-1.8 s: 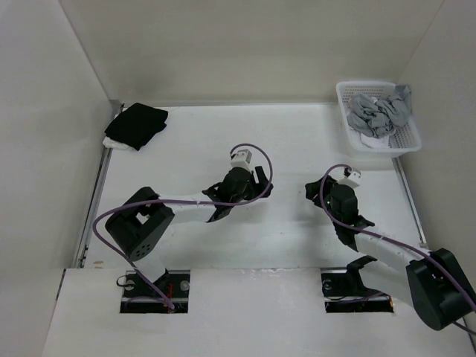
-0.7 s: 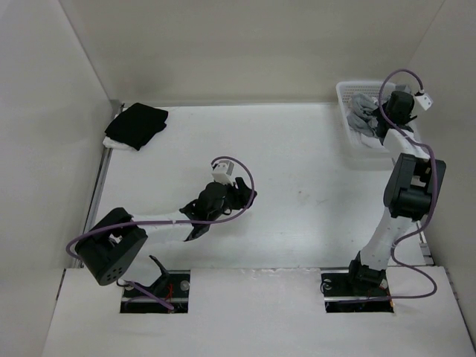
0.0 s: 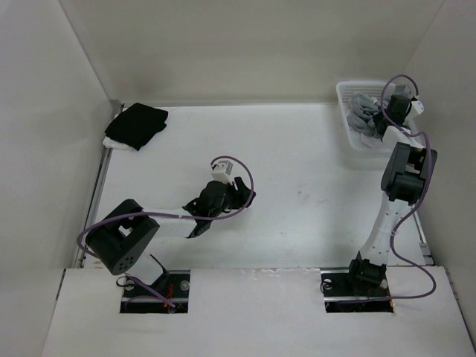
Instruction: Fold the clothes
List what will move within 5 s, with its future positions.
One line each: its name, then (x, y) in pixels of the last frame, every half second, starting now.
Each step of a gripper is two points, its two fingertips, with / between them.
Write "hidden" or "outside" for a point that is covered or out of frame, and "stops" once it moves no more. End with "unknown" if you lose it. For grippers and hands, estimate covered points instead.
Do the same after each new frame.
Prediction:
grey tank top: (378, 113) (357, 103) (291, 211) (252, 191) (258, 124) (274, 184) (279, 206) (249, 190) (240, 178) (247, 173) (247, 169)
robot's left gripper: (243, 192)/(255, 192) (242, 189)/(253, 190) (207, 168)/(218, 165) (193, 180)/(204, 174) (186, 174)/(196, 167) (205, 190)/(217, 183) (235, 198)/(247, 193) (231, 173)/(233, 172) (187, 143)/(189, 143) (231, 126)/(234, 125) (221, 164)/(232, 160)
robot's right gripper: (380, 119)/(380, 119) (390, 57)/(390, 57) (372, 60)/(372, 60) (252, 121)/(252, 121) (267, 63)/(267, 63) (298, 116)/(298, 116) (326, 154)/(326, 154) (317, 162)/(317, 162) (290, 205)/(290, 205) (305, 204)/(305, 204) (308, 188)/(308, 188)

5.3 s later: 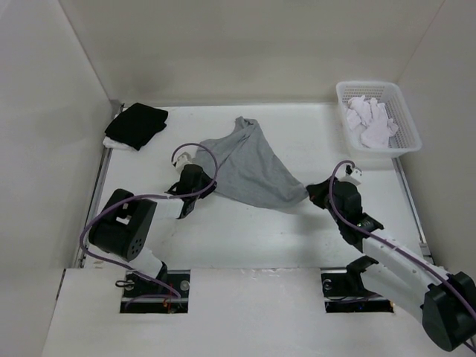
grey tank top: (248, 167) (246, 173) (245, 179) (244, 186) (234, 187) (225, 188) (223, 193) (223, 192) (226, 195) (232, 202) (232, 194)
robot's left gripper: (212, 184)/(216, 182) (215, 156)/(218, 156) (185, 203)/(198, 199) (205, 219)/(214, 217) (211, 215)/(214, 214) (173, 179)/(175, 177) (179, 185)/(181, 184) (186, 182)/(188, 181) (180, 178)/(182, 177) (183, 179)/(185, 178) (185, 177)/(186, 175)
robot's right gripper: (308, 186)/(308, 186) (309, 189)/(309, 189) (295, 216)/(300, 218) (305, 209)/(305, 209) (302, 208)/(307, 210) (292, 216)/(301, 219) (267, 253)/(276, 254) (267, 227)/(267, 227) (266, 231)/(266, 231) (275, 193)/(275, 193) (285, 177)/(292, 181)

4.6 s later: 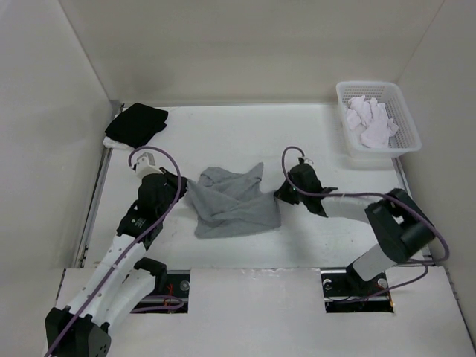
grey tank top: (233, 204) (231, 192) (231, 187) (231, 187) (231, 187) (231, 186) (248, 169) (253, 165) (243, 164) (243, 114) (237, 119)
robot's left gripper: (183, 179)/(185, 178) (185, 177)/(186, 175) (185, 180)/(187, 179) (186, 179)/(188, 178) (186, 179)/(188, 178) (186, 179)/(188, 178) (165, 133)/(167, 132) (85, 92)/(86, 91) (163, 94)/(165, 93) (127, 37)/(129, 35) (159, 149)/(160, 148)
robot's right gripper: (275, 193)/(275, 193) (285, 177)/(292, 181) (280, 180)/(286, 183) (280, 178)/(283, 179) (279, 177)/(281, 179) (280, 177)/(280, 177) (333, 133)/(333, 133) (413, 86)/(413, 86) (309, 69)/(309, 69) (347, 2)/(347, 2) (304, 164)/(304, 164)

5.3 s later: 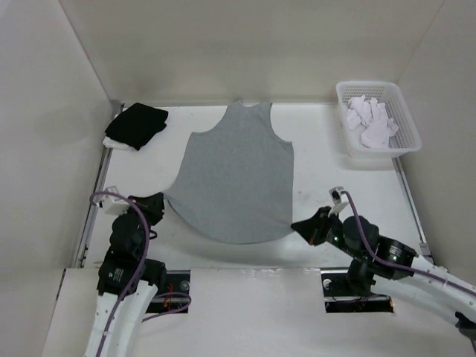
grey tank top: (238, 180) (239, 183) (240, 172) (240, 153) (240, 153) (240, 153) (240, 153) (240, 155) (234, 181) (228, 207) (235, 208)
robot's left gripper: (159, 194)/(161, 192) (165, 193)/(166, 191) (182, 113)/(184, 111) (183, 149)/(190, 142) (175, 185)/(181, 176) (179, 181)/(181, 177) (178, 179)/(179, 177) (179, 178)/(179, 176) (153, 141)/(153, 140) (130, 148)/(131, 147) (173, 164)/(174, 162)
robot's right gripper: (291, 224)/(291, 224) (294, 219)/(294, 219) (301, 128)/(301, 128) (300, 139)/(304, 142) (293, 178)/(297, 180) (294, 189)/(299, 193) (291, 187)/(297, 191) (292, 186)/(292, 186) (312, 169)/(312, 169) (325, 167)/(325, 167) (290, 163)/(290, 163)

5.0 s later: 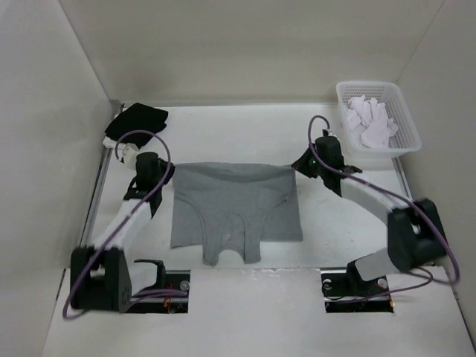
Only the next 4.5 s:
grey tank top: (235, 208) (235, 192) (237, 185) (238, 190) (241, 191) (252, 193) (258, 191) (251, 194) stops
robot's left gripper: (169, 164)/(170, 162) (172, 142)/(173, 140) (164, 170)/(165, 169) (163, 199)/(165, 193) (199, 187)/(204, 183) (222, 184)/(229, 181) (214, 177)/(222, 173) (190, 173)/(197, 168) (200, 188)/(210, 182) (179, 195)/(191, 186)
robot's right gripper: (293, 164)/(293, 164) (294, 141)/(294, 141) (303, 172)/(303, 172) (303, 199)/(308, 203) (293, 191)/(299, 195) (303, 189)/(303, 189) (282, 170)/(282, 170) (216, 184)/(222, 184) (284, 192)/(284, 192) (318, 187)/(327, 194)

